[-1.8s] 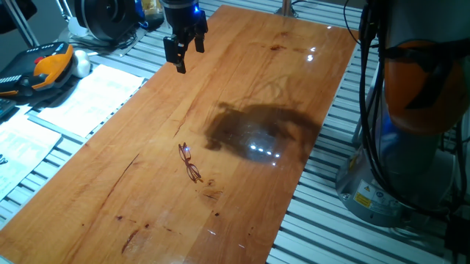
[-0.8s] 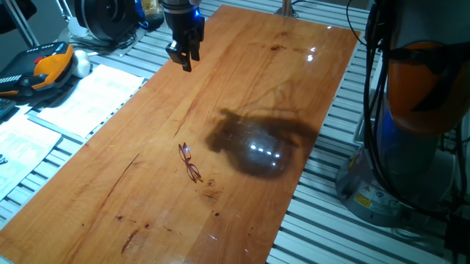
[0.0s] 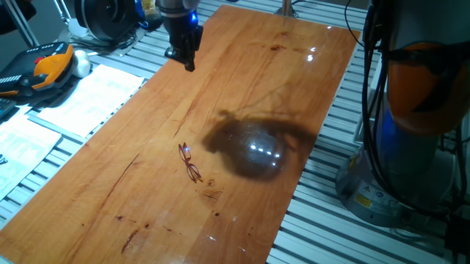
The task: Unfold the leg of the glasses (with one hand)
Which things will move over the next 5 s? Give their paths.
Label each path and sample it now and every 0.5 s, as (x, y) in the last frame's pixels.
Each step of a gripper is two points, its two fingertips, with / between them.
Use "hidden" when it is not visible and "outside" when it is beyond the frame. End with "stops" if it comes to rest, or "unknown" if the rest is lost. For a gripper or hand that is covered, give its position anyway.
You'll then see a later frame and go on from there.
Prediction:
gripper: (190, 67)/(190, 67) (185, 80)/(185, 80) (182, 98)/(182, 98) (179, 113)/(179, 113) (178, 127)/(178, 127) (179, 138)/(179, 138) (180, 147)/(180, 147) (180, 151)/(180, 151) (179, 153)/(183, 151) (177, 156)/(187, 153) (179, 159)/(190, 155)

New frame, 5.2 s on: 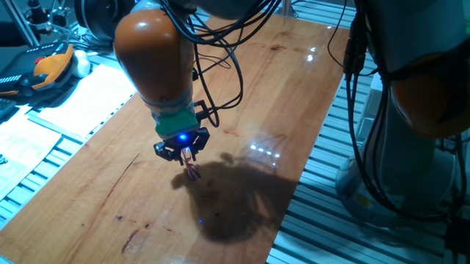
red-framed glasses: (189, 163) (189, 163) (189, 163) (189, 163) (190, 163) (187, 161) (181, 158) (175, 154) (171, 150) (167, 145) (164, 139)
gripper: (180, 159)/(191, 156) (181, 160)/(191, 157) (181, 161)/(191, 157) (184, 160)/(188, 159) (185, 160)/(187, 159) (185, 159)/(186, 159) (177, 150)/(178, 150) (172, 143)/(172, 143) (165, 135)/(166, 135) (161, 128)/(162, 128) (161, 125)/(161, 125)

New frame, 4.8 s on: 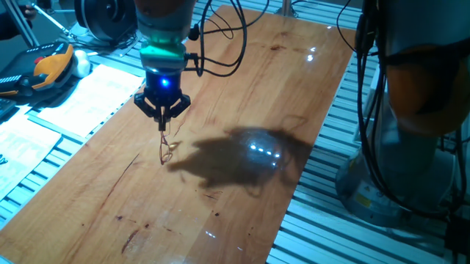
red-framed glasses: (164, 142) (163, 136) (162, 130) (158, 124) (157, 124) (156, 126) (156, 127) (156, 127) (165, 129) stops
gripper: (161, 126)/(161, 126) (160, 123)/(161, 123) (159, 114)/(159, 114) (156, 108)/(157, 108) (156, 109)/(156, 109) (155, 111)/(156, 111) (155, 115)/(156, 115) (155, 116)/(157, 116) (152, 115)/(163, 116) (151, 114)/(162, 114) (157, 113)/(160, 113)

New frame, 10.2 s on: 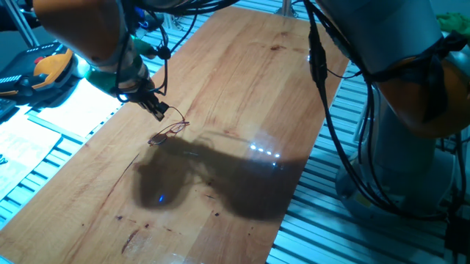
gripper: (159, 115)/(159, 115) (160, 117)/(160, 117) (158, 120)/(158, 120) (157, 119)/(157, 119) (158, 121)/(158, 121) (160, 123)/(160, 123) (160, 122)/(165, 125) (160, 122)/(167, 128) (163, 124)/(166, 127) stops

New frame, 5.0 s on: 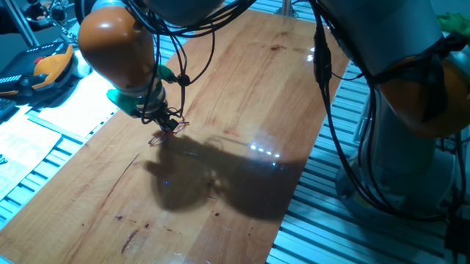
red-framed glasses: (168, 130) (167, 126) (166, 123) (164, 118) (163, 113) (162, 110) (160, 110) (160, 111) (162, 113) (164, 116) (167, 118)
gripper: (163, 125)/(166, 127) (166, 127)/(166, 127) (163, 117)/(163, 117) (162, 107)/(162, 107) (160, 96)/(161, 96) (162, 91)/(162, 91) (162, 90)/(162, 90) (161, 91)/(162, 92) (163, 93)/(163, 93) stops

